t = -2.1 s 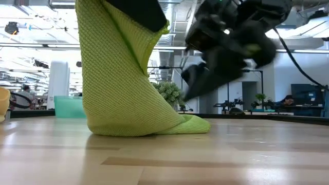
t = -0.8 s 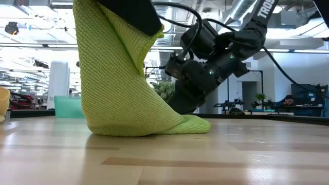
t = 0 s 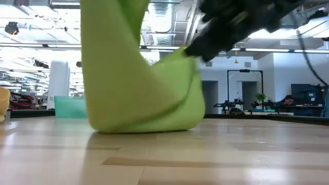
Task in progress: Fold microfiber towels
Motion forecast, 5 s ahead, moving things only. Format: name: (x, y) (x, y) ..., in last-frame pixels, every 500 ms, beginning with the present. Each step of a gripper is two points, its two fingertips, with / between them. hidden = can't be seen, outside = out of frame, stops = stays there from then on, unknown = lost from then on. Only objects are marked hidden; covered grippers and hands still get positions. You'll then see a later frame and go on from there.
green microfiber towel: (135, 77) (293, 18) (209, 63) (202, 68) (195, 74) (191, 83) (190, 94) (188, 104) (188, 109) stops
robot's left gripper: outside outside outside (143, 21)/(143, 21) (136, 24)/(136, 24) (160, 25)/(160, 25) (145, 24)/(145, 24) (151, 73)/(151, 73) (124, 76)/(124, 76) (110, 80)/(110, 80) (116, 79)/(116, 79)
robot's right gripper: (185, 54)/(185, 54) outside (250, 2)/(250, 2) (228, 25)/(228, 25) (240, 12)/(240, 12) (241, 31)/(241, 31) (226, 30)/(226, 30) (268, 94)/(267, 94) (302, 123)/(299, 123) outside/(327, 102) (292, 84)/(290, 85)

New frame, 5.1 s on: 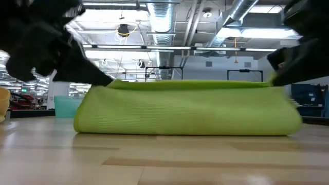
green microfiber towel: (188, 109) (180, 114) (184, 115) (199, 122) (200, 122) (200, 122) (209, 116) (218, 114) (226, 121) stops
robot's left gripper: (112, 84)/(112, 84) (113, 101)/(113, 101) (122, 96)/(123, 96) (117, 100)/(124, 99) (119, 100)/(126, 100) (126, 113)/(133, 112) (139, 103)/(145, 102) (178, 57)/(180, 55) (187, 62)/(189, 60) (168, 96)/(170, 96) (167, 95)/(170, 95)
robot's right gripper: (273, 85)/(272, 85) (239, 95)/(239, 95) (243, 102)/(243, 102) (246, 105)/(246, 105) (247, 105)/(246, 105) (249, 104)/(249, 104) (250, 104)/(250, 103) (291, 79)/(289, 79) (288, 94)/(287, 93) stops

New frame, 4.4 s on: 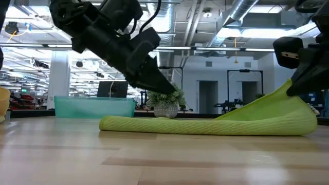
green microfiber towel: (226, 121) (227, 121) (227, 121) (228, 120) (228, 120) (229, 119) (230, 119) (234, 116) (239, 117) (240, 121) (240, 121)
robot's left gripper: (171, 93)/(174, 92) (166, 96)/(170, 96) (170, 94)/(170, 93) (180, 117)/(181, 120) (175, 123)/(176, 126) (231, 104)/(236, 110) (218, 127)/(219, 131) (201, 112)/(201, 112) (200, 95)/(200, 96) (202, 101)/(204, 111) (267, 90)/(275, 108)
robot's right gripper: (288, 94)/(287, 93) (289, 94)/(288, 93) (293, 95)/(291, 95) (297, 93)/(295, 93) (302, 94)/(300, 93) (313, 92)/(310, 92) (309, 90)/(307, 90) outside outside outside (316, 83)/(314, 83)

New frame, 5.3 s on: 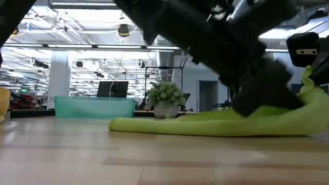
green microfiber towel: (240, 121) (239, 116) (239, 116) (237, 124) (237, 129) stops
robot's left gripper: (289, 93)/(300, 106) (237, 101)/(237, 101) (173, 93)/(173, 93) (183, 86)/(183, 86) (209, 90)/(211, 93) (182, 112)/(180, 115) (160, 100)/(160, 102) (168, 95)/(171, 95) (180, 105)/(188, 102) (173, 116)/(180, 114) (184, 124)/(184, 125)
robot's right gripper: (308, 83)/(307, 83) (312, 79)/(311, 78) (308, 74)/(307, 73) outside outside outside outside outside outside stops

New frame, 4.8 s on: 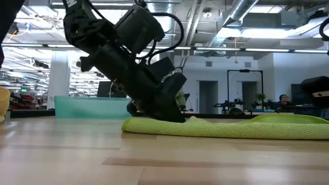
green microfiber towel: (238, 128) (236, 128) (217, 115) (218, 124) (222, 127) (220, 128) (218, 129) (219, 129) (225, 126) (236, 121) (242, 120)
robot's left gripper: (179, 125)/(183, 125) (182, 120)/(182, 120) (179, 75)/(179, 75) (165, 99)/(168, 101) (164, 104)/(169, 106) (164, 124)/(169, 125) (163, 121)/(166, 121) (158, 110)/(162, 111) (146, 127)/(149, 128) (163, 108)/(163, 108) (159, 100)/(165, 104)

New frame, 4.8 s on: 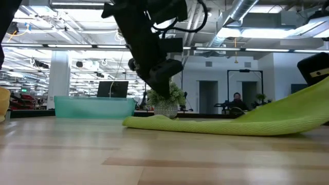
green microfiber towel: (243, 120) (242, 120) (239, 121) (231, 122) (224, 122) (222, 122) (222, 122) (222, 122) (221, 122) (220, 121) (218, 121)
robot's left gripper: (162, 96)/(167, 99) (180, 117)/(184, 121) (188, 110)/(188, 110) (198, 109)/(198, 109) (188, 99)/(188, 99) (185, 61)/(185, 61) (171, 108)/(174, 109) (175, 109)/(180, 109) (177, 116)/(179, 118) (178, 121)/(178, 121) (177, 109)/(177, 109)
robot's right gripper: outside outside outside (292, 85)/(291, 86) (264, 81)/(264, 81) (257, 82)/(256, 82) (260, 84)/(260, 84) stops

